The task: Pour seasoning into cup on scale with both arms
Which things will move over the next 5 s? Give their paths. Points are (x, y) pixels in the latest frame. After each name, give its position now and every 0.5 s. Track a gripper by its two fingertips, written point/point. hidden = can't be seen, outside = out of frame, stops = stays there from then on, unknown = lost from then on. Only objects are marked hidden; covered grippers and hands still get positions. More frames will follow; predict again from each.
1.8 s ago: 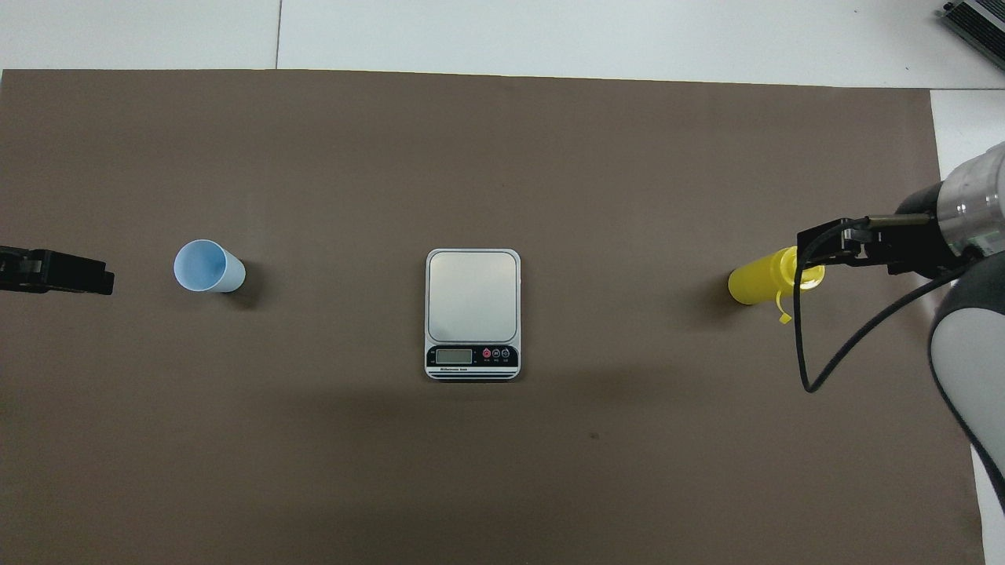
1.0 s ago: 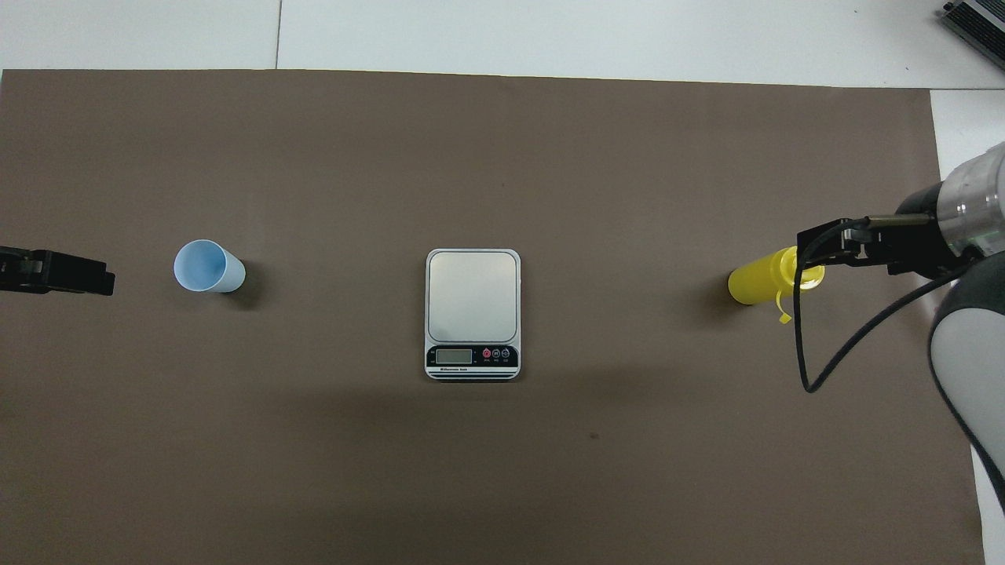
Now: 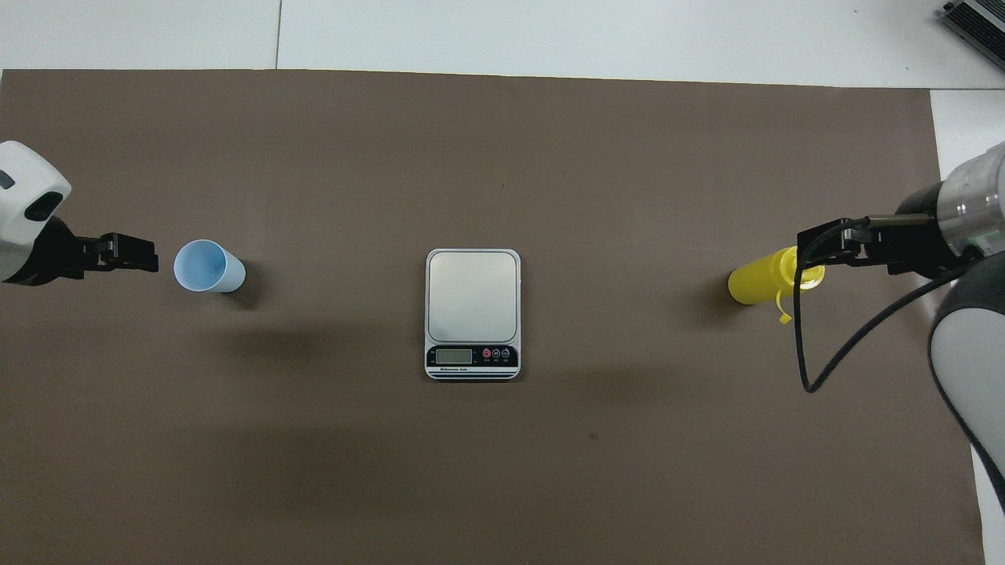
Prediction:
light blue cup: (209, 267) (209, 267) (209, 267) (209, 267) (207, 266) (202, 261) (266, 278) (351, 288) (436, 292) (474, 294) (473, 280)
robot's left gripper: (147, 260)/(75, 267) (181, 259)/(118, 269) (203, 263)/(145, 276) (211, 270)/(157, 283) (195, 276)/(188, 278) (169, 266)/(166, 267) (216, 280)/(213, 280) (334, 289)/(331, 289) (417, 295)/(414, 296) (450, 296)/(448, 297) (450, 281)/(447, 281)

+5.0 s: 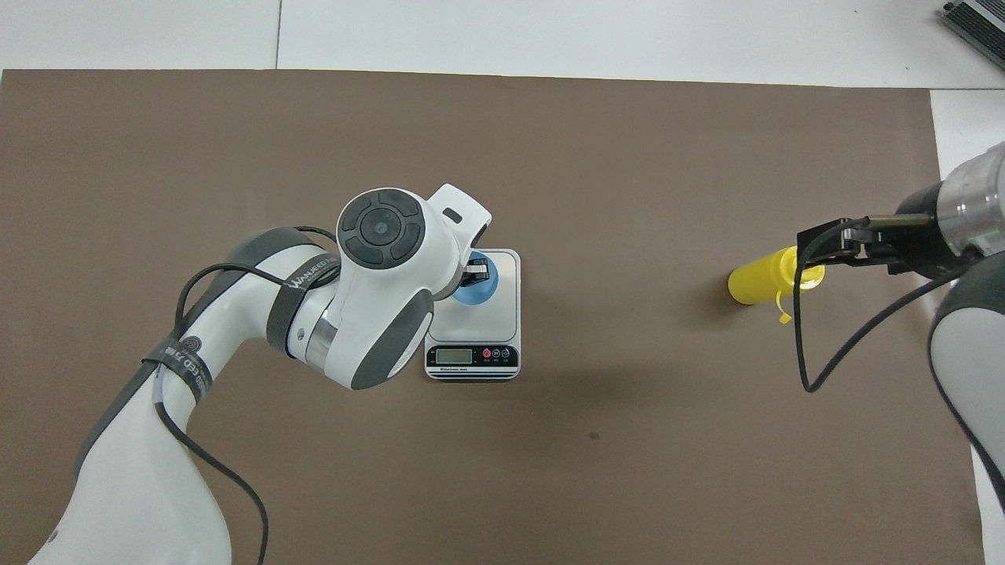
robot's left gripper: (449, 280)/(446, 281) (446, 279)/(444, 280) (447, 278)/(443, 279) (455, 261)/(413, 267) (353, 220)/(283, 227) (242, 219)/(168, 218) (185, 240)/(108, 234) (144, 262)/(58, 255) (130, 262)/(43, 257) (121, 272)/(32, 267) (112, 275)/(21, 270)
robot's right gripper: (890, 263)/(805, 258) (890, 262)/(805, 258) (890, 262)/(805, 258) (889, 264)/(803, 260) (908, 254)/(838, 269) (903, 270)/(852, 302) (875, 275)/(844, 315) (832, 277)/(805, 318) (806, 269)/(779, 310) (772, 264)/(747, 305) (754, 260)/(735, 291)

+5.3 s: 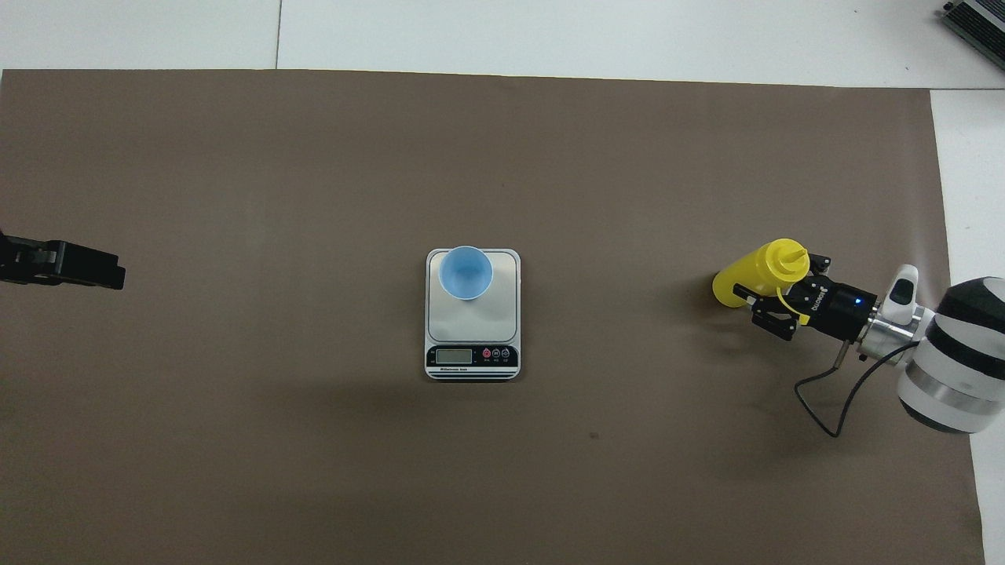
yellow squeeze bottle: (762, 273) (756, 245) (744, 216) (700, 197) (639, 198) (591, 206) (576, 206) (569, 203) (563, 199) (559, 206) (556, 206)
robot's right gripper: (748, 257)/(732, 285) (743, 231)/(726, 258) (735, 203)/(719, 234) (696, 193)/(679, 227) (650, 192)/(630, 228) (618, 183)/(607, 225) (585, 175)/(586, 215) (560, 183)/(571, 220) (558, 177)/(576, 211) (549, 184)/(572, 217) (547, 186)/(570, 218)

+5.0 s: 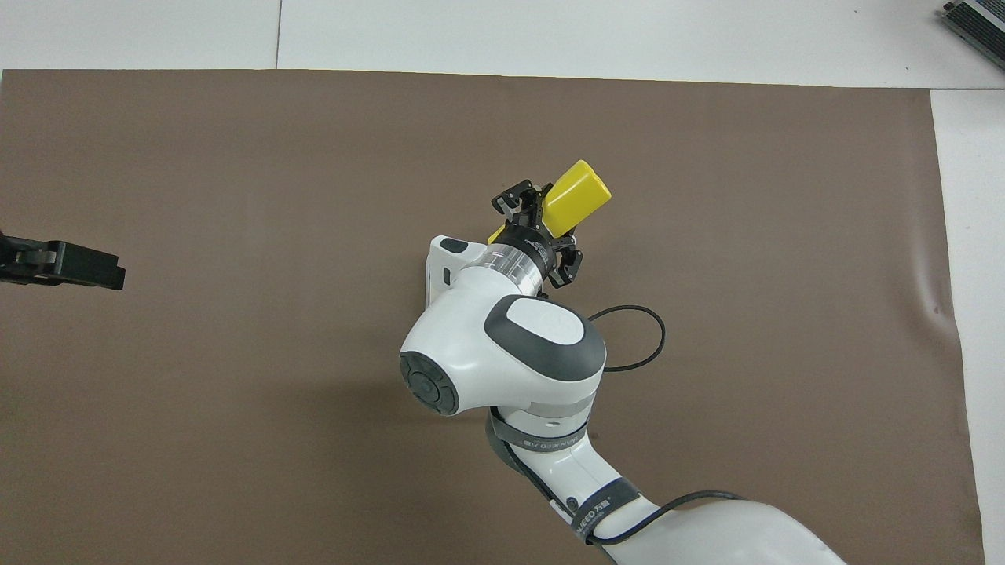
yellow squeeze bottle: (556, 206) (554, 206) (555, 207) (562, 207) (587, 211) (605, 206) (697, 189) (754, 210) (768, 237) (768, 258) (766, 268)
robot's right gripper: (548, 186)/(571, 218) (546, 186)/(570, 219) (549, 186)/(569, 220) (560, 183)/(572, 221) (593, 187)/(592, 229) (636, 186)/(621, 229) (712, 180)/(696, 222) (746, 201)/(729, 237) (755, 225)/(736, 256) (757, 240)/(739, 269) (761, 244)/(739, 281)

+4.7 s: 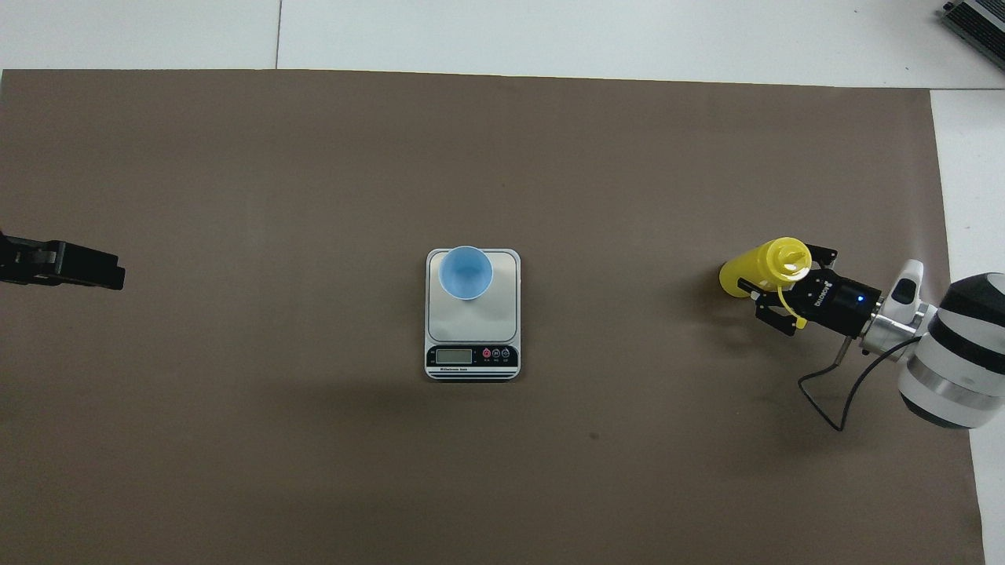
robot's right gripper: (755, 250)/(737, 279) (767, 240)/(740, 285) (796, 253)/(770, 300) (869, 247)/(842, 298) (912, 240)/(875, 294) (883, 241)/(834, 278) (863, 248)/(797, 264) (846, 241)/(769, 255) (887, 230)/(802, 245) (938, 242)/(848, 254) (923, 255)/(834, 254)

